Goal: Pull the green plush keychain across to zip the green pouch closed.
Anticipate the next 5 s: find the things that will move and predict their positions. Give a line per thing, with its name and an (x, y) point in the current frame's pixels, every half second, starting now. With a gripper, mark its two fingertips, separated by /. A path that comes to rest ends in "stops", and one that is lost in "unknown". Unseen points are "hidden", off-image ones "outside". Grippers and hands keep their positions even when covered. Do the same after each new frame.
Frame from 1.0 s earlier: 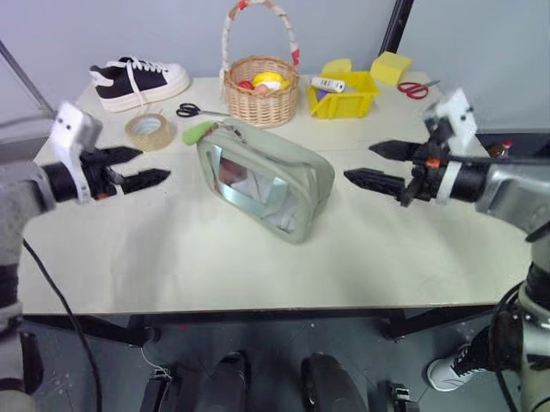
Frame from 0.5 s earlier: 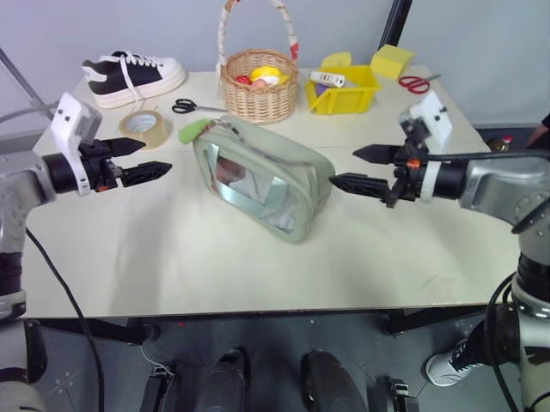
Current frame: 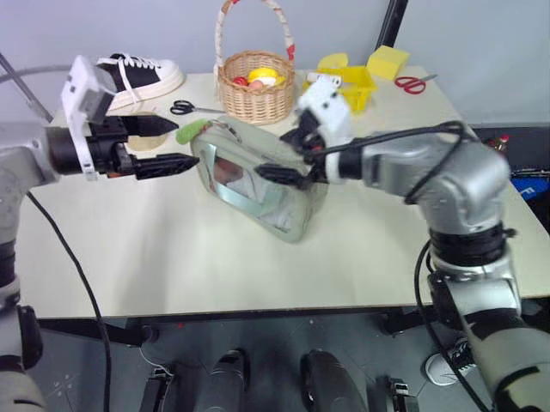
green pouch with clear window: (260, 178) (255, 178) (253, 174) (238, 189) (242, 196) (240, 194) (240, 196) (238, 195) (236, 195) stops
green plush keychain: (192, 130) (187, 131) (185, 130) (162, 165) (159, 191) (158, 185) (158, 187) (171, 170) (183, 152) (198, 160) (201, 164)
left gripper: (180, 126)/(200, 160) (175, 142)/(197, 175) (162, 135)/(187, 163) (161, 138)/(187, 167) (167, 132)/(192, 161) (143, 125)/(168, 154) (127, 159)/(149, 191) (153, 156)/(166, 177) (178, 153)/(183, 163) (192, 157)/(198, 176) (155, 144)/(167, 179)
right gripper: (278, 137)/(253, 169) (256, 148)/(243, 168) (251, 148)/(248, 153) (245, 161)/(244, 167) (250, 173)/(253, 194) (290, 160)/(290, 192) (289, 183)/(284, 193) (287, 180)/(283, 191) (285, 178)/(281, 188) stops

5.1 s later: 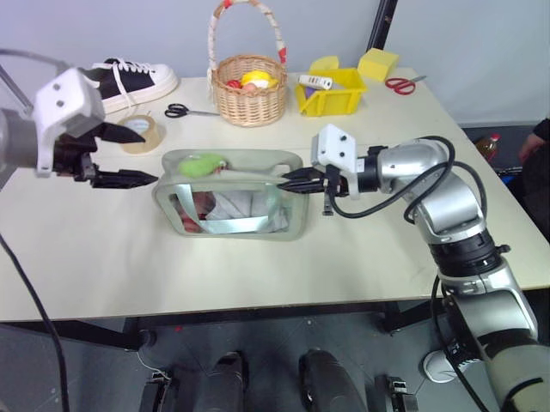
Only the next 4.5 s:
green pouch with clear window: (233, 194) (233, 194) (236, 193) (240, 192) (243, 191) (245, 191) (247, 189) (249, 190) stops
green plush keychain: (201, 165) (201, 165) (205, 161) (210, 162) (212, 164) (224, 158) (298, 106) hidden hidden (332, 184)
left gripper: (145, 140)/(159, 179) (164, 172)/(178, 201) (171, 182)/(175, 188) (175, 184)/(179, 190) (177, 185)/(182, 191) (179, 186)/(184, 192) (181, 186)/(186, 192) (185, 186)/(189, 193) (188, 186)/(192, 193) (187, 181)/(194, 195)
right gripper: (281, 176)/(277, 186) (281, 177)/(276, 187) (284, 166)/(279, 184) (278, 131)/(271, 179) (212, 140)/(207, 186) (219, 149)/(216, 169) (293, 104)/(289, 112) (304, 139)/(300, 146) (314, 174)/(311, 181) (335, 181)/(324, 190)

